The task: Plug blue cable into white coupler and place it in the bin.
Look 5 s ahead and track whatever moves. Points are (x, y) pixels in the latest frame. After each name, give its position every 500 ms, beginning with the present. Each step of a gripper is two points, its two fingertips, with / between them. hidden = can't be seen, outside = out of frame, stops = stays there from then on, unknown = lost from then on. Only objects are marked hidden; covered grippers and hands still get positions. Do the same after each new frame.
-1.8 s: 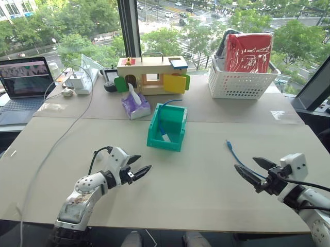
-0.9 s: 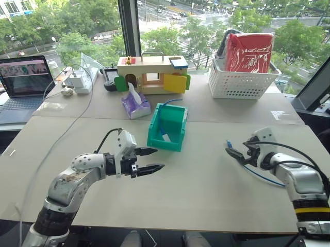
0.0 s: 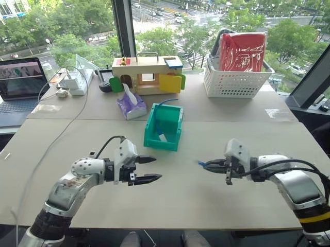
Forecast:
blue network cable: (234, 167) (193, 176) (192, 180) (192, 182) (195, 175) (211, 156) (212, 165) (214, 164) (214, 163) (225, 157) (219, 153)
left gripper: (157, 159)/(162, 175) (157, 169)/(159, 188) (157, 171)/(158, 189) (160, 175)/(160, 191) (167, 175)/(167, 184) (185, 163)/(187, 167) (187, 169)/(189, 174) (188, 170)/(190, 174) (187, 170)/(190, 177) (157, 171)/(162, 187) (119, 165)/(131, 177)
right gripper: (205, 163)/(203, 167) (166, 177)/(164, 181) (178, 158)/(175, 175) (194, 150)/(188, 171) (210, 179)/(204, 200) (200, 190)/(190, 197) (193, 161)/(191, 161) (192, 164)/(191, 167) (190, 167)/(189, 170) (199, 161)/(198, 165) (194, 159)/(193, 162)

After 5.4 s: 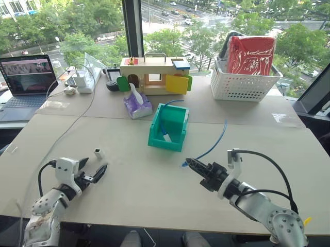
blue network cable: (210, 150) (211, 150) (211, 151) (220, 153) (245, 160) (261, 162) (257, 159) (252, 156) (237, 153) (228, 158) (221, 163)
white coupler: (97, 154) (111, 155) (128, 156) (157, 163) (184, 174) (184, 174) (184, 174) (184, 176) (188, 178) stops
left gripper: (89, 157)/(107, 164) (106, 154)/(119, 160) (127, 153)/(135, 159) (160, 160)/(162, 167) (189, 172)/(189, 180) (187, 171)/(189, 184) (186, 168)/(190, 189) (187, 175)/(189, 185) (190, 178)/(191, 186) (191, 178)/(192, 185) (191, 177)/(192, 183)
right gripper: (186, 158)/(186, 162) (186, 158)/(186, 162) (187, 159)/(186, 163) (195, 161)/(194, 164) (216, 162)/(214, 166) (228, 161)/(225, 165) (224, 160)/(222, 164) (219, 160)/(217, 164) (207, 161)/(206, 164) (201, 165)/(200, 168) (198, 168)/(197, 172)

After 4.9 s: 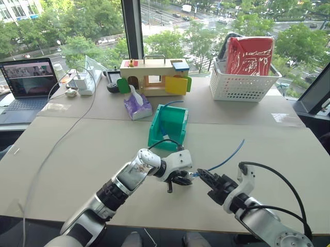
blue network cable: (221, 164) (221, 163) (225, 163) (223, 164) (221, 165) (220, 161) (219, 157) (219, 155) (220, 155) (218, 152) (217, 152)

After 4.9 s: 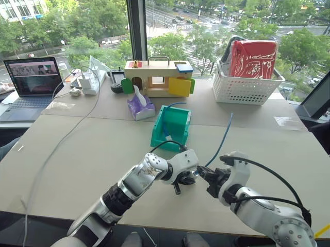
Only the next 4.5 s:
blue network cable: (218, 152) (213, 153) (213, 151) (215, 153) (226, 129) (243, 87) (196, 87) (174, 98) (179, 108) (177, 107)
white coupler: (194, 175) (190, 175) (190, 176) (190, 176) (194, 155) (201, 119) (173, 121) (168, 129) stops
left gripper: (194, 174)/(195, 182) (191, 174)/(192, 181) (191, 174)/(192, 182) (190, 173)/(193, 183) (182, 168)/(190, 182) (172, 164)/(182, 179) (144, 160)/(154, 174) (135, 154)/(147, 168) (125, 137)/(139, 151) (107, 123)/(124, 134)
right gripper: (197, 166)/(197, 169) (194, 166)/(194, 169) (194, 167)/(193, 171) (195, 168)/(195, 171) (202, 144)/(201, 147) (212, 105)/(211, 108) (178, 108)/(177, 111) (169, 107)/(168, 109) (194, 95)/(185, 99) (232, 134)/(218, 144)

